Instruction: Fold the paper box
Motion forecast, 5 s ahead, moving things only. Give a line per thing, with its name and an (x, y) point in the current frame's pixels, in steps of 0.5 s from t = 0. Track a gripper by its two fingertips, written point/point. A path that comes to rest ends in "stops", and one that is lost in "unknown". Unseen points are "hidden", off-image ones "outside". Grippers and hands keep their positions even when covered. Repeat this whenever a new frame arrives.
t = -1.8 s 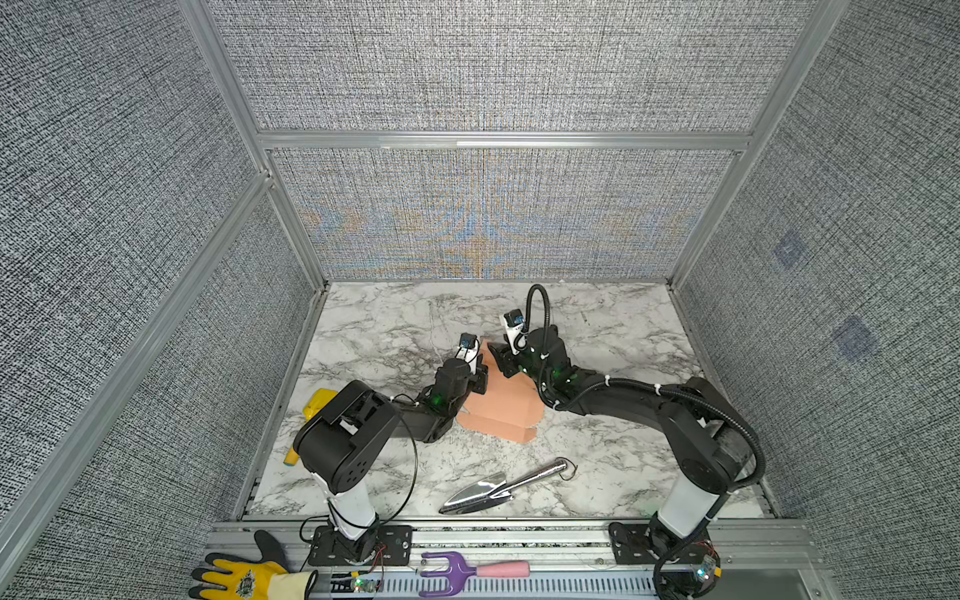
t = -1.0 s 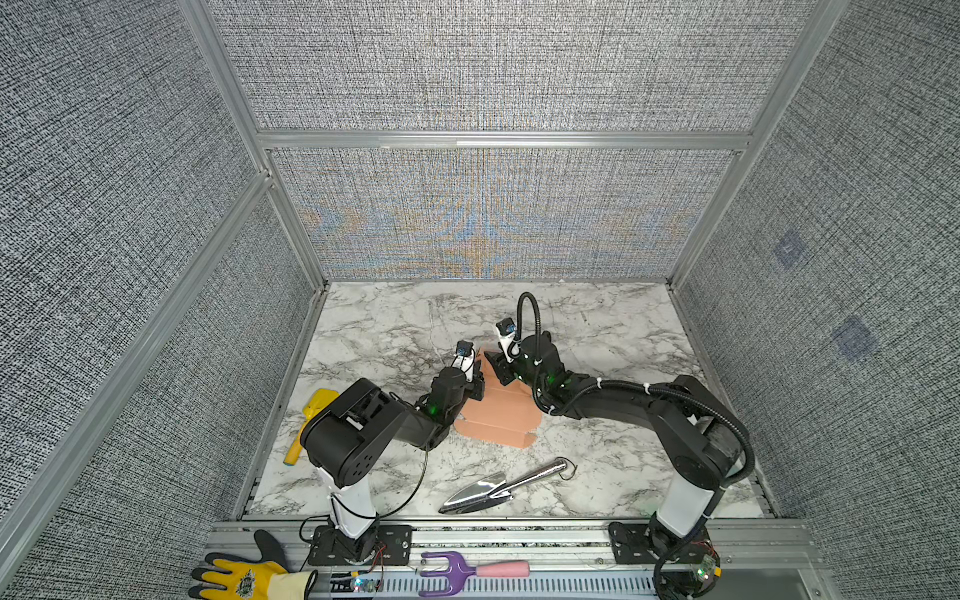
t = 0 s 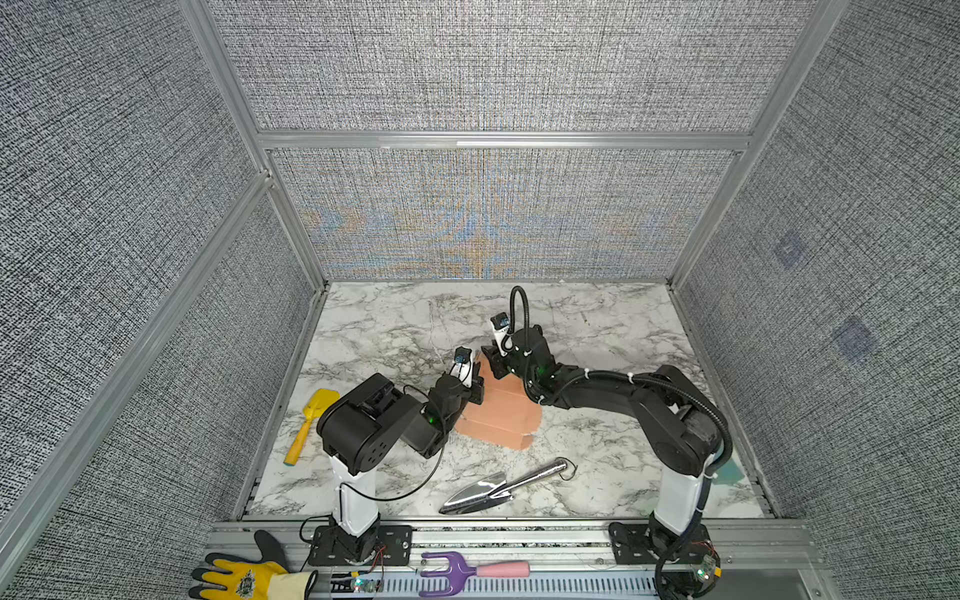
robot's right gripper: (483, 347)/(493, 342) (481, 352)/(490, 347) (504, 347)/(513, 343) (522, 346)/(532, 343) (547, 393)/(561, 385) (536, 390)/(547, 383) (523, 384)/(534, 376) (529, 379)/(539, 374) (539, 369)/(541, 368) (538, 361)/(540, 360) (535, 370)/(545, 368)

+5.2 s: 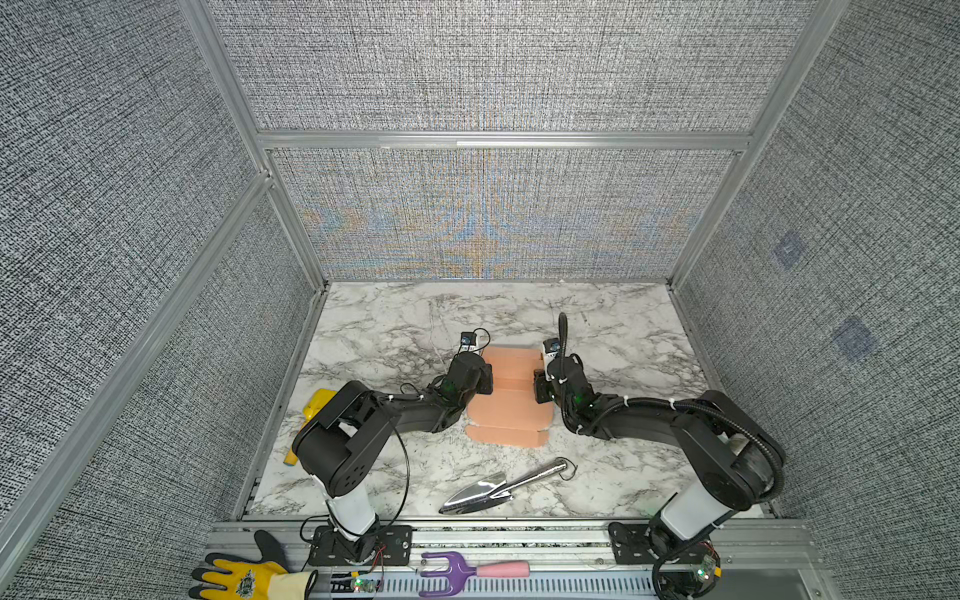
robot's right gripper: (535, 372)/(546, 370) (538, 373)/(548, 371) (541, 364)/(542, 363) (542, 362)/(543, 362) (540, 361)/(542, 361) (536, 360)/(558, 358) (549, 365)/(571, 362) (545, 373)/(558, 369) (546, 372)/(553, 370) (549, 366)/(550, 366) (544, 370)/(545, 369)

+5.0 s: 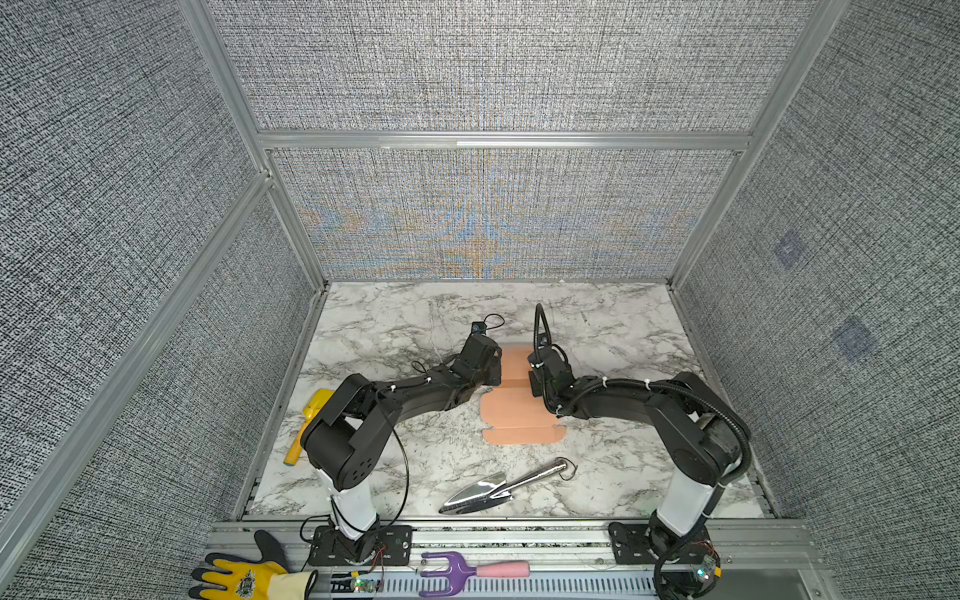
salmon paper box: (521, 393) (522, 394) (520, 398) (519, 402) (519, 400) (517, 396) (514, 391) (514, 391) (513, 385) (510, 375) (506, 368)
robot's left gripper: (491, 364)/(492, 364) (492, 364)/(493, 364) (492, 365)/(493, 365) (500, 360)/(500, 360) (504, 359)/(508, 360) (508, 348)/(514, 350) (508, 351)/(513, 352) (508, 349)/(514, 351) (503, 336)/(514, 339) (472, 327)/(484, 328) (438, 339)/(451, 338)
robot's right gripper: (544, 370)/(545, 369) (540, 373)/(561, 370) (542, 359)/(569, 352) (541, 347)/(567, 337) (548, 352)/(571, 342) (543, 352)/(562, 341) (538, 360)/(556, 348) (541, 355)/(550, 347) (545, 351)/(547, 350) (553, 355)/(554, 355) (556, 378)/(556, 378)

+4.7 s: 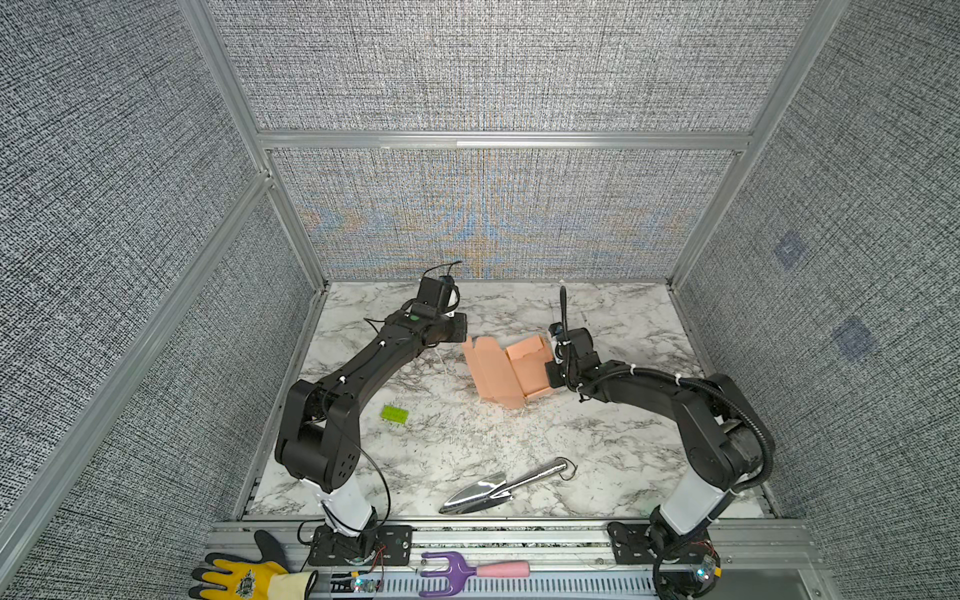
salmon paper box: (509, 371) (505, 367) (503, 365) (511, 360) (513, 355) (511, 354) (513, 352) (505, 345) stops
robot's left gripper: (453, 327)/(466, 327) (435, 345)/(448, 343) (442, 364)/(454, 361) (448, 364)/(457, 360) (463, 375)/(473, 371) (479, 367)/(488, 363) (484, 357)/(485, 356) (479, 348)/(480, 348) (489, 353)/(489, 353) (478, 343)/(479, 343) (478, 341)/(478, 341)
robot's right gripper: (554, 365)/(555, 364) (549, 380)/(550, 380) (542, 385)/(543, 386) (543, 386)/(544, 386) (542, 387)/(543, 388) (540, 386)/(541, 386) (539, 385)/(543, 388) (553, 360)/(580, 367) (545, 333)/(567, 329) (527, 319)/(542, 310) (523, 307)/(536, 297)

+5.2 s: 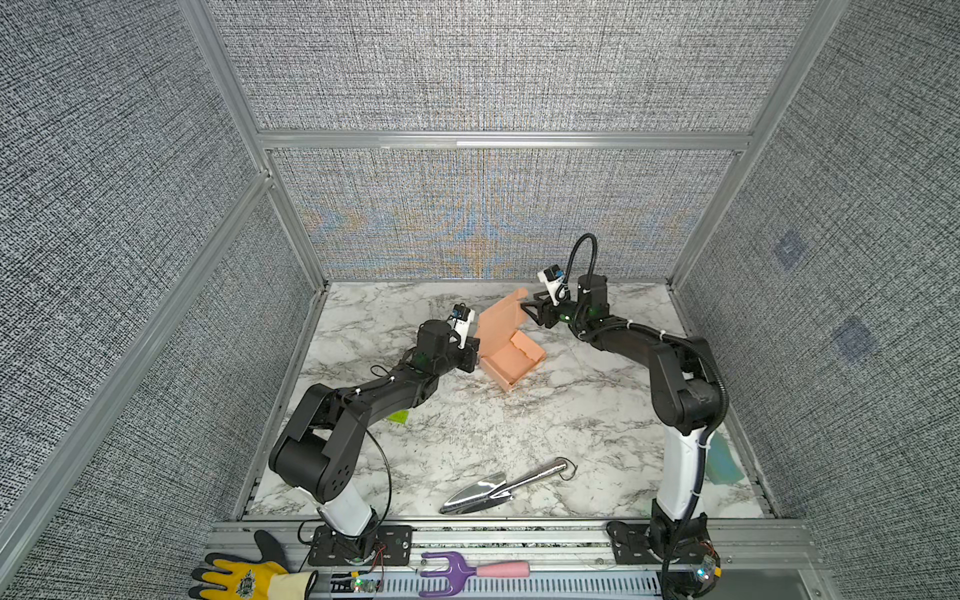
robot's left gripper: (478, 341)/(479, 341) (477, 342)/(477, 343) (476, 342)/(477, 342) (477, 342)/(477, 343) (477, 342)/(478, 342) (479, 343)/(479, 343) (483, 343)/(484, 343) (479, 342)/(480, 342) (471, 336)/(471, 336) (460, 321)/(475, 323) (430, 353)/(449, 349)
robot's right gripper: (522, 304)/(534, 296) (518, 313)/(526, 306) (512, 316)/(519, 309) (520, 310)/(528, 302) (511, 313)/(516, 306) (519, 308)/(530, 298) (515, 311)/(521, 304) (513, 310)/(514, 309) (518, 314)/(519, 313) (527, 318)/(529, 318) (544, 331)/(545, 331)

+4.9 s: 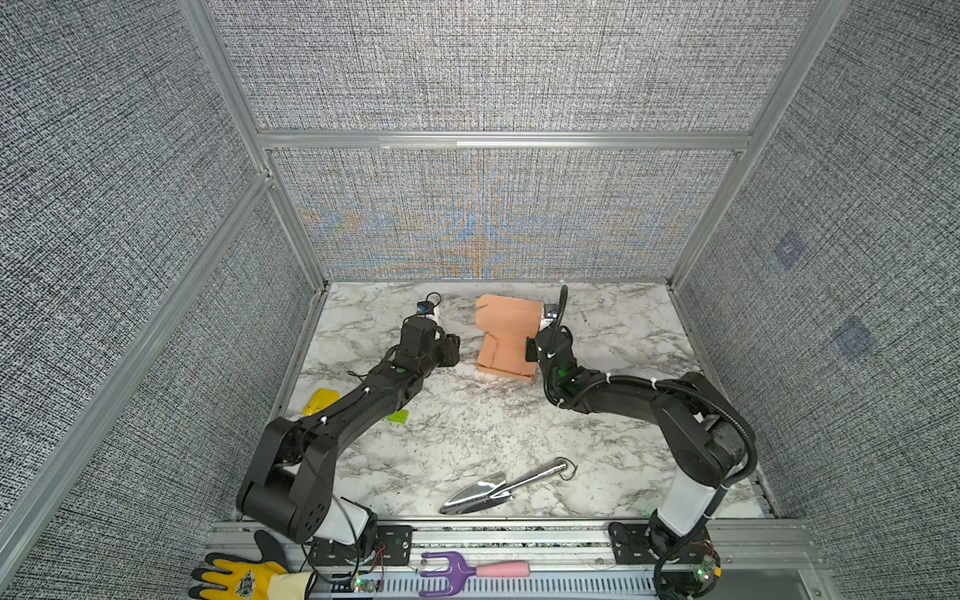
salmon paper box: (509, 336) (510, 344) (503, 346) (499, 346) (497, 346) stops
small green block: (394, 414) hidden hidden hidden hidden (401, 402) (434, 372) (465, 358) (480, 360) stops
robot's left gripper: (440, 341)/(458, 340) (398, 405)/(421, 390) (393, 419)/(409, 400) (387, 424)/(401, 403) (384, 419)/(396, 401) (388, 405)/(395, 396) (420, 362)/(429, 355) (460, 347)/(469, 341) (468, 355)/(482, 346) (452, 356)/(471, 347) (444, 337)/(460, 334)
robot's right gripper: (542, 327)/(542, 327) (545, 347)/(546, 347) (536, 350)/(537, 350) (530, 350)/(532, 350) stops

